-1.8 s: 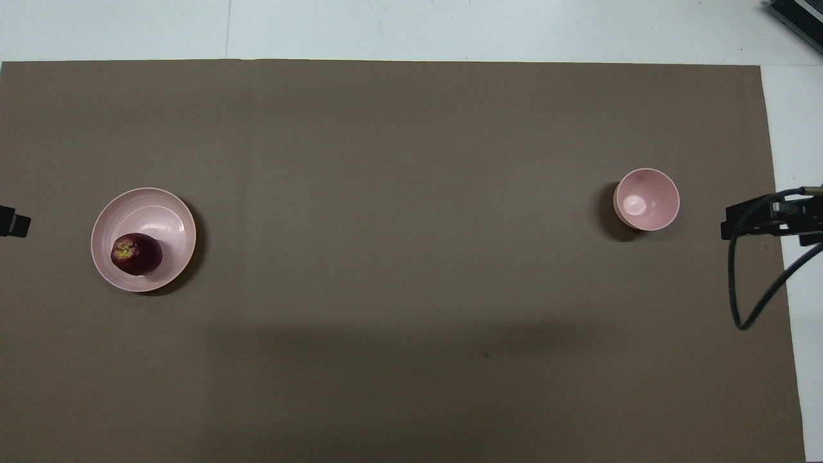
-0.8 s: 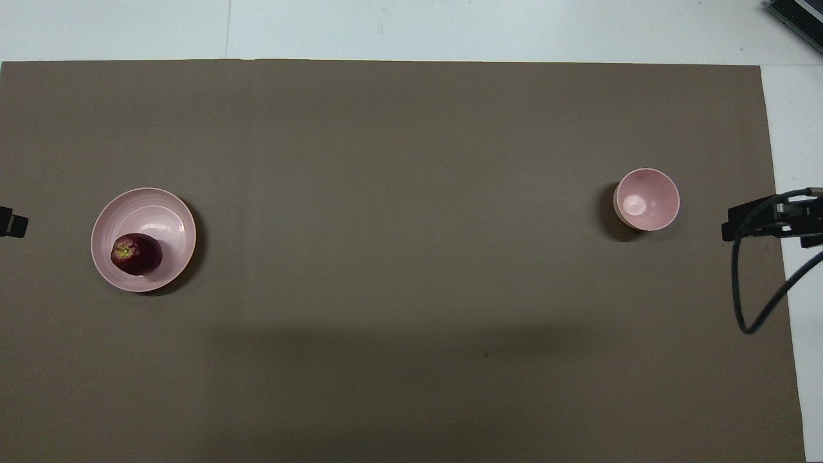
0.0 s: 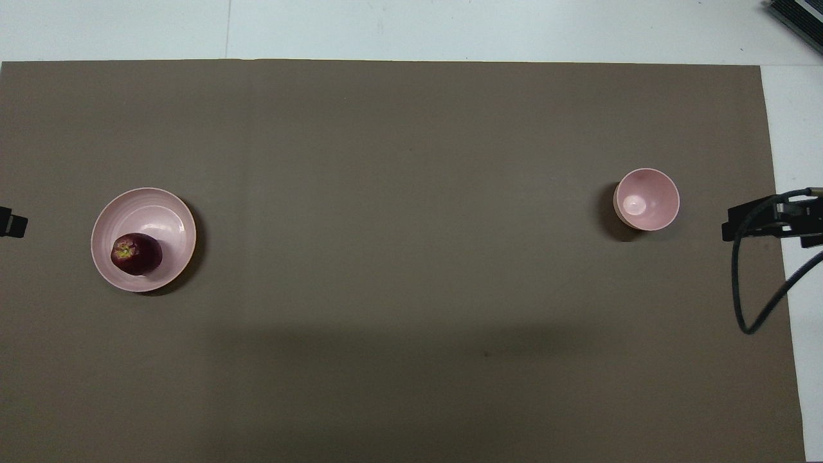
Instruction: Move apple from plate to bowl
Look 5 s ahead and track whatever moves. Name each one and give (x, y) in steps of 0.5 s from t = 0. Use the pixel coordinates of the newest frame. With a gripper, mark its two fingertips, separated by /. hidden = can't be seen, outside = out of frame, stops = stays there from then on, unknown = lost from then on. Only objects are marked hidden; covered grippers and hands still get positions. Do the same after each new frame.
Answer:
dark red apple: (136, 253) (136, 253) (136, 253) (136, 253) (136, 253) (136, 253) (134, 253) (133, 248) (142, 241) (243, 243) (323, 241)
robot's left gripper: (15, 227)/outside (17, 228)/outside (35, 226)/outside (91, 223)/(29, 217) (130, 233)/(76, 228) (151, 242)/(102, 238) (150, 250)/(105, 248) (147, 248)/(113, 246) (155, 238)/(119, 235) (256, 237)/(226, 239) (337, 233)/(312, 241)
robot's right gripper: (802, 239)/(729, 233) (803, 239)/(729, 233) (803, 239)/(730, 233) (804, 239)/(730, 233) (804, 241)/(730, 234) (801, 247)/(727, 241) (800, 254)/(727, 248) (799, 255)/(726, 248) (794, 255)/(721, 248) (755, 264)/(690, 250) (659, 282)/(606, 253)

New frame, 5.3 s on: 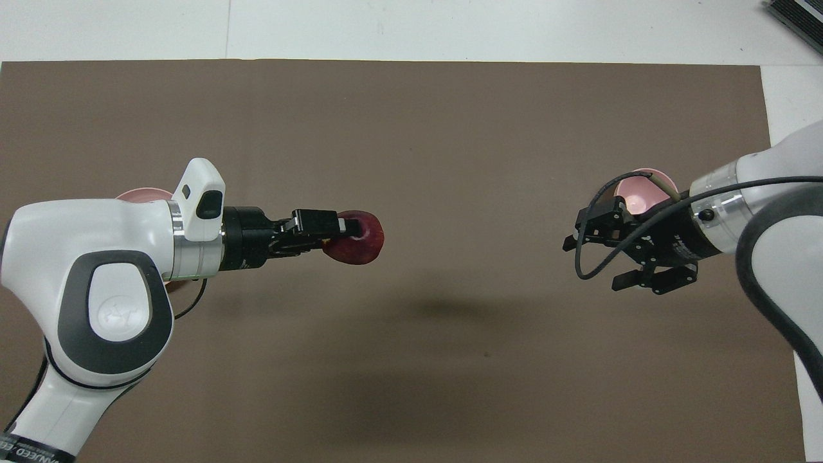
dark red apple: (352, 238) (380, 232) (405, 232) (421, 236) (426, 238) (426, 238) (426, 238) (426, 239) (445, 241) (498, 247) (564, 246)
robot's left gripper: (354, 225)/(333, 237) (384, 215)/(367, 231) (409, 217)/(390, 233) (421, 223)/(401, 238) (426, 224)/(405, 239) (426, 223)/(405, 239) (426, 220)/(397, 243) (411, 220)/(379, 238) (349, 234)/(314, 245) (269, 249)/(221, 243) (164, 214)/(107, 204)
robot's right gripper: (613, 282)/(568, 246) (527, 272)/(500, 219) (462, 262)/(447, 203) (440, 262)/(430, 202) (428, 268)/(418, 209) (424, 264)/(417, 212) (424, 264)/(417, 213) (424, 264)/(417, 213) (446, 265)/(436, 216) (501, 270)/(481, 228) (568, 262)/(540, 228)

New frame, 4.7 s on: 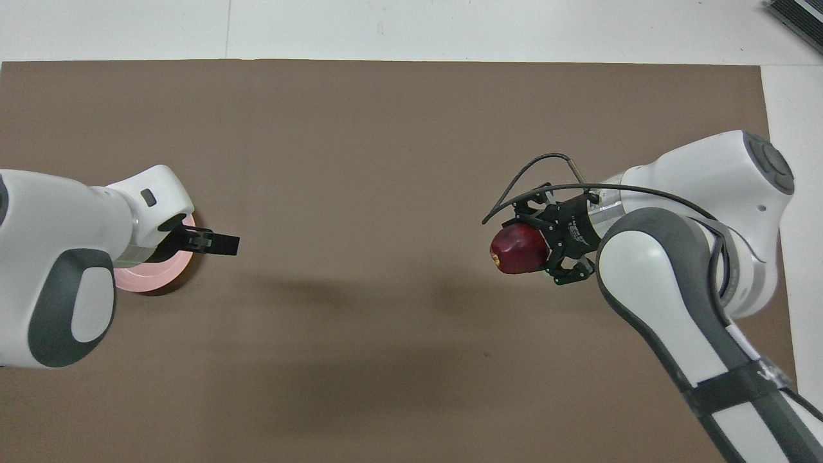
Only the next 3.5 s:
dark red apple: (521, 248) (588, 244) (622, 228) (655, 212) (651, 203) (647, 197) stops
robot's left gripper: (229, 241)/(178, 233) (124, 205)/(60, 193) (54, 217)/outside (53, 216)/outside (49, 219)/outside (62, 229)/outside stops
robot's right gripper: (529, 266)/(507, 226) (599, 253)/(568, 223) (686, 228)/(645, 213) (678, 210)/(640, 200) (671, 199)/(634, 190) (685, 186)/(638, 174) (712, 195)/(657, 189) (775, 244)/(707, 236)

